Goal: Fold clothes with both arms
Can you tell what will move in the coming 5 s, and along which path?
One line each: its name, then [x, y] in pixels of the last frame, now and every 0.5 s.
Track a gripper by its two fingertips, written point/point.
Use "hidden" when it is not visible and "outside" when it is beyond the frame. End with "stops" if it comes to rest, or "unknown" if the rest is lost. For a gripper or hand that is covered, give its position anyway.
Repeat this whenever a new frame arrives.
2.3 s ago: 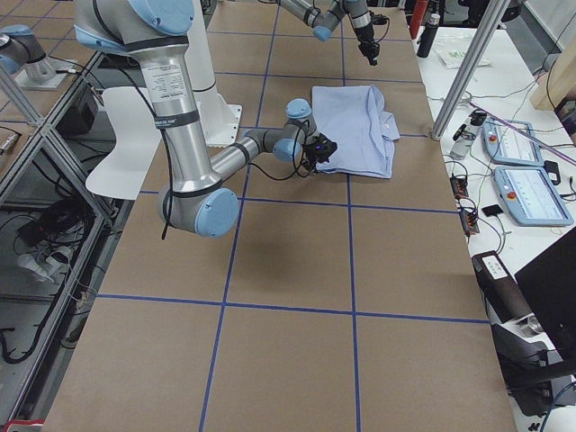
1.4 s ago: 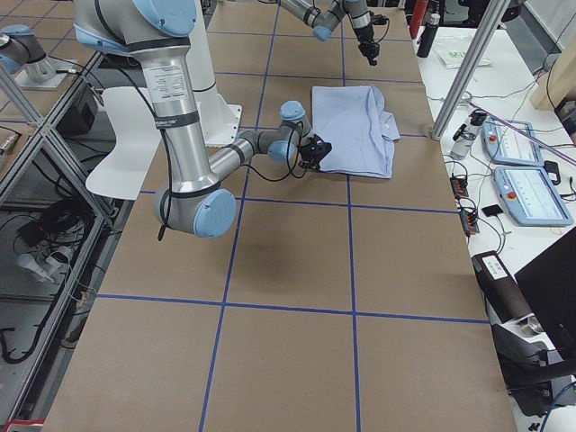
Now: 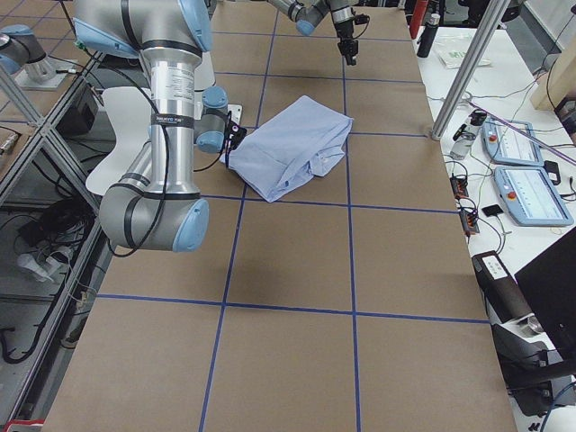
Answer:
light blue shirt: [292, 148] [292, 148] [292, 148] [292, 148] [292, 148] [300, 143] [309, 138] [318, 134] [327, 131] stops
robot's left gripper: [349, 66]/[353, 66] [326, 80]/[331, 80] [308, 93]/[314, 95] [303, 95]/[308, 97] [301, 99]/[306, 101] [304, 101]/[305, 101] [329, 97]/[329, 97] [369, 98]/[369, 98] [380, 102]/[381, 102] [374, 80]/[380, 81] [368, 61]/[373, 60]
robot's right gripper: [223, 149]/[221, 151] [247, 135]/[235, 150] [283, 131]/[268, 147] [287, 130]/[273, 146] [288, 129]/[274, 146] [288, 129]/[274, 145] [288, 129]/[274, 146] [288, 129]/[274, 146] [290, 128]/[276, 144] [284, 125]/[271, 140] [274, 136]/[269, 150]

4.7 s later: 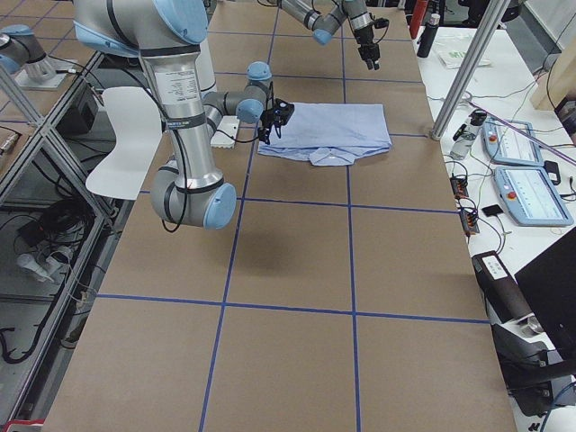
robot's left gripper: [371, 70]/[377, 71] [367, 59]/[372, 59] stops
robot's right gripper: [278, 128]/[269, 143] [275, 140]/[272, 153] [283, 150]/[283, 162] [297, 158]/[299, 170] [313, 141]/[314, 153] [324, 137]/[325, 148] [329, 155]/[331, 166] [332, 155]/[334, 167] [323, 137]/[319, 150] [305, 129]/[292, 142] [289, 133]/[272, 143]

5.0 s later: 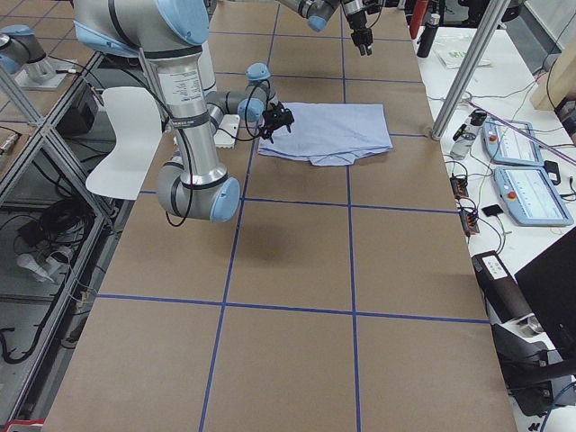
robot's left gripper: [364, 56]/[370, 55] [364, 56]/[370, 55] [364, 56]/[370, 55] [364, 55]/[370, 55] [364, 55]/[370, 55] [364, 55]/[370, 54] [344, 56]/[351, 54] [298, 81]/[305, 79] [275, 97]/[281, 96] [267, 103]/[273, 103] [265, 106]/[271, 107]
robot's right gripper: [290, 132]/[273, 142] [279, 137]/[264, 145] [274, 140]/[259, 148] [271, 142]/[258, 149] [266, 146]/[264, 148] [267, 144]/[266, 144] stops

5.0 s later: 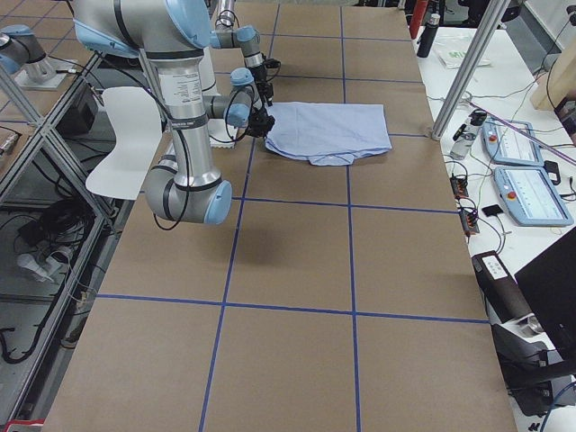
light blue shirt: [327, 131] [325, 131] [324, 130] [317, 129] [308, 127] [312, 128] [316, 128] [323, 129] [332, 129] [339, 130] [347, 131]
robot's left gripper: [265, 106]/[271, 107] [267, 107]/[269, 107] [269, 102]/[269, 102] [262, 93]/[262, 93] [253, 85]/[253, 85] [259, 83]/[259, 83] [289, 83]/[289, 83] [318, 78]/[318, 78] [338, 83]/[338, 83] [351, 82]/[351, 82] [359, 91]/[359, 91]
robot's right gripper: [266, 140]/[266, 140] [266, 140]/[266, 140] [265, 137]/[265, 137] [257, 132]/[256, 132] [247, 125]/[246, 126] [261, 118]/[260, 118] [289, 116]/[288, 116] [313, 114]/[313, 115] [332, 116]/[331, 116] [349, 115]/[349, 116] [357, 122]/[357, 122]

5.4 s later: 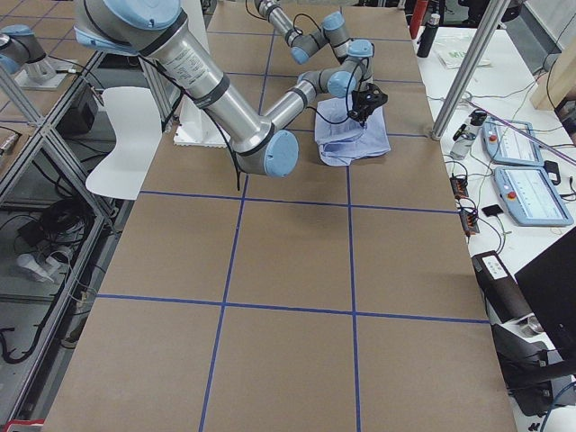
robot's left gripper: [363, 95]/[363, 95] [365, 100]/[366, 100] [369, 102]/[370, 102] [377, 92]/[383, 92] [371, 78]/[377, 78] [350, 50]/[350, 53] [337, 18]/[333, 22] outside/[326, 2] outside outside outside
robot's right gripper: [364, 126]/[363, 126] [368, 133]/[368, 134] [372, 139]/[370, 141] [390, 133]/[376, 144] [390, 137]/[376, 150] [379, 168]/[373, 187] [352, 215]/[355, 239] [315, 237]/[320, 262] [306, 237]/[310, 264] [311, 243]/[314, 270] [317, 238]/[321, 265]

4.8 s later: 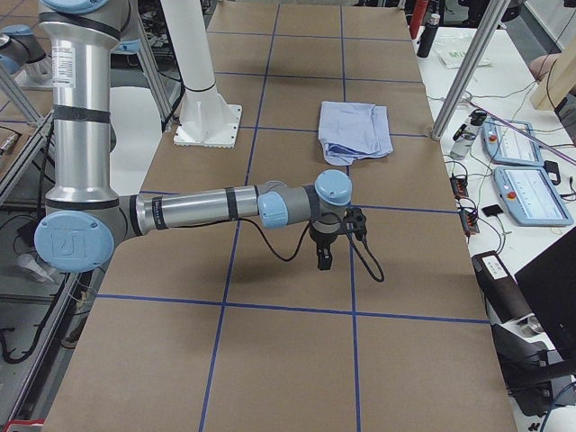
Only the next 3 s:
robot's right gripper: [316, 239]/[321, 266] [315, 236]/[319, 263] [312, 241]/[315, 269] [306, 251]/[308, 279] [306, 250]/[307, 278] [307, 243]/[310, 271] [308, 239]/[310, 267]

